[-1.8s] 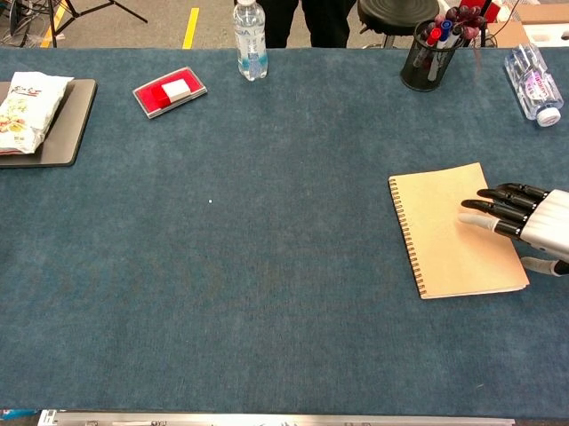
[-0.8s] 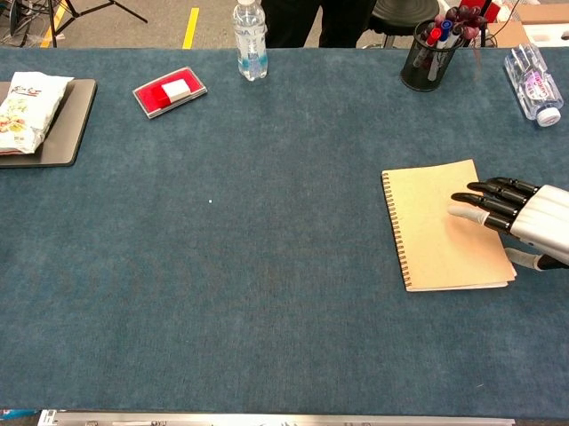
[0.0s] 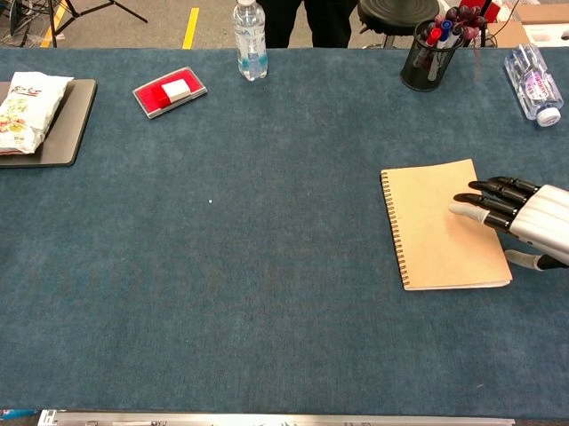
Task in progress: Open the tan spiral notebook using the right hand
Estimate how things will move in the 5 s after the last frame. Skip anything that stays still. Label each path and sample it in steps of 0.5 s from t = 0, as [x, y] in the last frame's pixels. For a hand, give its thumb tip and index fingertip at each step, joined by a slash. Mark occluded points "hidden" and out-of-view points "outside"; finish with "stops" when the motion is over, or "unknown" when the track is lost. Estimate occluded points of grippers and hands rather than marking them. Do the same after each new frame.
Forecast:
tan spiral notebook: [443, 225] [443, 225] [433, 221] [425, 218] [425, 218] [425, 218] [425, 218] [423, 218] [414, 212] [406, 207] [405, 207]
five-fingered robot hand: [503, 254]/[449, 208] [500, 255]/[443, 208] [487, 246]/[435, 202] [478, 240]/[432, 202] [477, 243]/[437, 213] [482, 248]/[435, 206] [491, 256]/[434, 201] [477, 255]/[422, 198] [463, 245]/[414, 191] [455, 238]/[410, 188] [454, 241]/[410, 196]

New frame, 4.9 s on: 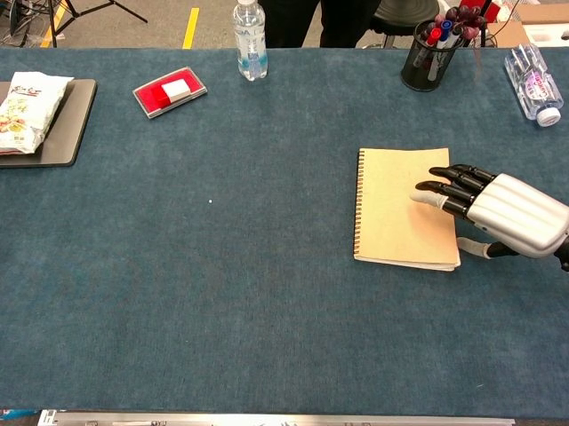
tan spiral notebook: [405, 208] [403, 207] [392, 201] [391, 201] [391, 201] [392, 199] [421, 211] [450, 227] [455, 234] [451, 235] [437, 230]
five-fingered robot hand: [455, 241]/[411, 195] [452, 239]/[408, 198] [436, 231]/[396, 189] [437, 227]/[411, 209] [435, 225]/[432, 220] [438, 216]/[436, 213] [474, 219]/[471, 216] [503, 224]/[499, 221] [473, 216]/[469, 214] [424, 214]/[421, 213] [387, 217]/[377, 209]

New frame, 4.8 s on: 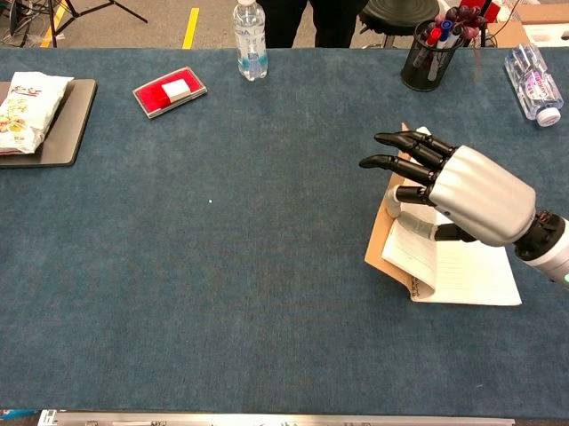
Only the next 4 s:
tan spiral notebook: [444, 230] [424, 231] [416, 234] [413, 238] [413, 239] [413, 237] [418, 236] stops
five-fingered robot hand: [397, 216]/[394, 216] [367, 220]/[342, 197] [350, 227]/[321, 190] [343, 238]/[314, 187] [349, 233]/[318, 175] [374, 219]/[345, 155] [413, 193]/[387, 118] [458, 187]/[433, 110] [529, 182]/[509, 105]

